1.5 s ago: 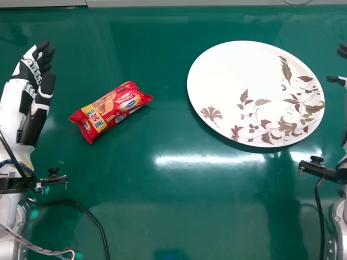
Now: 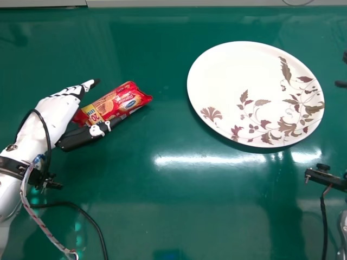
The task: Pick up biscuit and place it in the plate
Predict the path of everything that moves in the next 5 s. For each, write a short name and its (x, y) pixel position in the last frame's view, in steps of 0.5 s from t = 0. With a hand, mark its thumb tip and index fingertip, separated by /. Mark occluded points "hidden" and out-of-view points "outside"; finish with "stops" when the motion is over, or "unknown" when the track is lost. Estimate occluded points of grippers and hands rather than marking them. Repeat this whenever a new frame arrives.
red biscuit packet: (111, 110) (111, 110) (111, 110) (111, 110) (112, 109) (117, 108) (141, 72) (200, 56) (245, 66) (236, 71) (235, 69)
left robot hand: (125, 115)/(99, 81) (125, 115)/(105, 84) (131, 118)/(114, 90) (129, 112)/(112, 90) (128, 106)/(110, 90) (131, 100)/(113, 88) (155, 65)/(134, 50) (212, 52)/(192, 31) (260, 64)/(241, 43) (253, 68)/(236, 53) (251, 65)/(235, 49)
right robot hand: (335, 83)/(344, 55) (338, 87)/(346, 57) (339, 85)/(346, 56) (341, 85)/(346, 56) (342, 85)/(346, 56) (344, 84)/(346, 55) (342, 77)/(346, 48) (336, 74)/(346, 44) (335, 75)/(346, 43) (336, 77)/(346, 48) (335, 81)/(345, 51)

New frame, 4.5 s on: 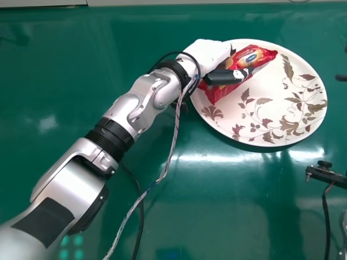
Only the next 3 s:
red biscuit packet: (236, 71) (235, 69) (250, 69) stops
left robot hand: (253, 68)/(236, 53) (251, 65)/(235, 49) (256, 73)/(247, 31) (230, 48)/(225, 12) (142, 0)/(139, 1) (76, 2)/(94, 1) (44, 8)/(66, 1)
right robot hand: (336, 77)/(346, 48) (335, 81)/(345, 51) (335, 77)/(345, 48) (329, 76)/(341, 46) (320, 73)/(329, 43) (307, 71)/(316, 42) (302, 73)/(313, 45)

